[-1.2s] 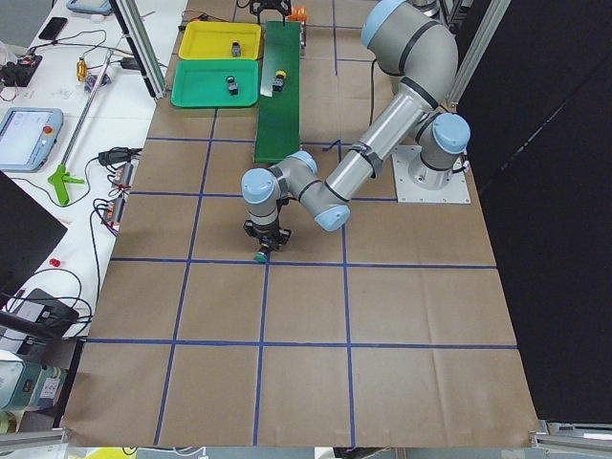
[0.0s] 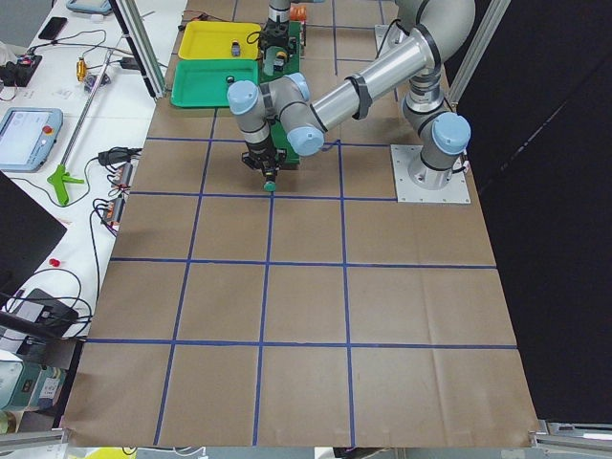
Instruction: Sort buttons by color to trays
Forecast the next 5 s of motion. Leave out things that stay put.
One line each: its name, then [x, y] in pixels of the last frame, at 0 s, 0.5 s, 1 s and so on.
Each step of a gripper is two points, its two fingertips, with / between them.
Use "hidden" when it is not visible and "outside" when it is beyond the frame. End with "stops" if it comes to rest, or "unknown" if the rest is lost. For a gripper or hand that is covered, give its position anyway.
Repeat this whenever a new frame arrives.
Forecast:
green push button: [270, 182] [273, 162] [276, 142] [278, 125] [279, 116] [280, 106] [281, 97] [281, 88] [282, 81] [282, 74] [283, 67]
yellow push button: [279, 62] hidden hidden hidden hidden [220, 49] stops
robot's left gripper: [266, 176]/[276, 175] [271, 144]/[280, 143] [271, 131]/[286, 128] [270, 117]/[293, 107] [278, 96]/[295, 80] [281, 86]/[290, 68] [284, 82]/[287, 64] stops
robot's right gripper: [288, 63]/[267, 60] [289, 58]/[269, 55] [281, 50]/[273, 49] [270, 33]/[261, 31] [241, 28]/[232, 27] [226, 42]/[216, 41] [234, 28]/[213, 26] [264, 20]/[242, 20] [287, 31]/[264, 29] [290, 52]/[268, 51] [295, 59]/[274, 59]

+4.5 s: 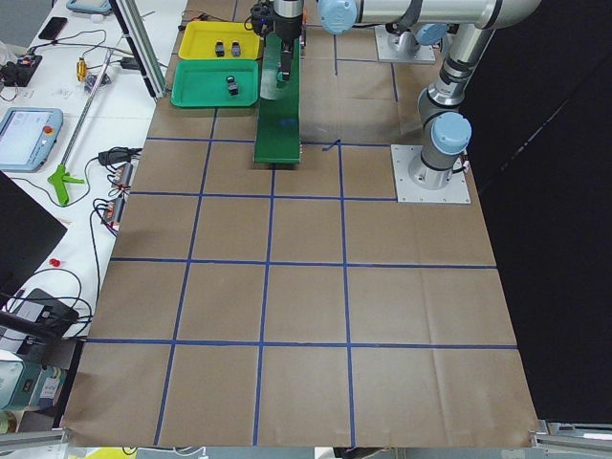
green push button: [282, 74] [283, 66] [283, 61] hidden hidden hidden hidden [215, 85] stops
robot's right gripper: [291, 54]/[269, 53] [295, 59]/[274, 59] [291, 55]/[275, 55] [284, 47]/[276, 47] [272, 29]/[264, 28] [239, 37]/[231, 36] [219, 64]/[211, 62] [224, 70]/[207, 66] [248, 43]/[225, 40] [281, 16]/[263, 10] outside

